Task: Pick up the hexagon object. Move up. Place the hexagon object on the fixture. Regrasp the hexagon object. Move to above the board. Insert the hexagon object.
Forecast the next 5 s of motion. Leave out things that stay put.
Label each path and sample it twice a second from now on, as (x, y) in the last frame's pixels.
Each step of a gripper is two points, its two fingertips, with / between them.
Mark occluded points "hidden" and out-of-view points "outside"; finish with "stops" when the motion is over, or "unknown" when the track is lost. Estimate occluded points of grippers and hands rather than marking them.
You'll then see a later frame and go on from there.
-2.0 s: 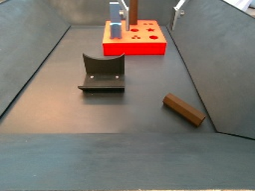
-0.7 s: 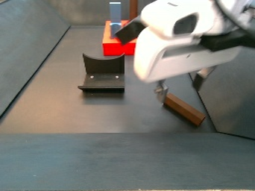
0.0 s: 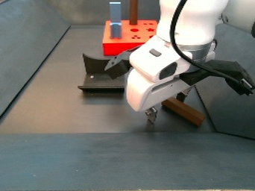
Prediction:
brown hexagonal peg: (183, 110) (183, 115) (183, 115) (182, 113) (186, 102) (192, 85) (205, 59) (188, 28) hidden hidden (113, 0)
gripper: (154, 117)/(177, 103) (160, 113)/(171, 107) (157, 112)/(167, 106) (157, 111)/(168, 105) (159, 98)/(171, 92) (161, 83)/(174, 77) (167, 60)/(181, 54) (145, 20)/(162, 19) outside outside (104, 1)/(120, 2)

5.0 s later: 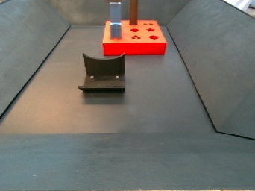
brown hexagonal peg: (113, 0) (108, 14) (103, 28) (104, 43) (104, 63) (104, 68) stops
gripper: (104, 1)/(120, 2) (93, 18)/(109, 19) (94, 17)/(110, 18) (96, 30)/(110, 30) (97, 53)/(109, 52) (97, 54)/(110, 54) (87, 49)/(116, 48) (83, 26)/(115, 24) (83, 7)/(115, 4) (84, 6)/(117, 3) (84, 8)/(117, 4)

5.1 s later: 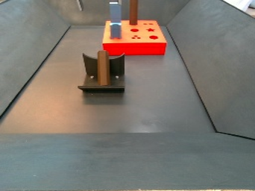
brown hexagonal peg: (104, 68) (104, 68) (104, 68) (104, 68) (104, 68) (104, 68) (104, 68) (104, 68) (103, 66) (97, 54) (90, 32)
gripper: (84, 9)/(117, 4) (84, 8)/(118, 5) (84, 7)/(119, 5) (84, 5)/(120, 3) (83, 6)/(119, 3) (88, 31)/(121, 28) (90, 51)/(121, 49) (91, 65)/(119, 63) (96, 65)/(114, 64) (92, 50)/(106, 50) (84, 27)/(99, 27)

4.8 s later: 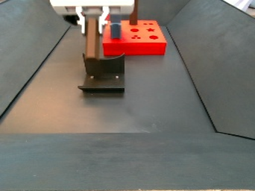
brown hexagonal peg: (92, 40) (87, 19) (82, 4) hidden hidden hidden hidden hidden (159, 5) (158, 12) (158, 19)
gripper: (86, 35)/(101, 35) (80, 11)/(97, 11) outside outside outside outside outside outside (154, 1)/(165, 0) (156, 9)/(167, 9) (153, 14)/(163, 16)

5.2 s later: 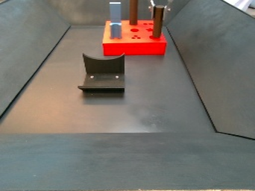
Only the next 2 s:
brown hexagonal peg: (158, 22) (156, 23) (155, 25) (155, 30) (155, 31)
gripper: (153, 17)/(163, 18) (150, 19)/(160, 20) (150, 22)/(160, 23) (150, 26)/(159, 28) (150, 27)/(160, 29)

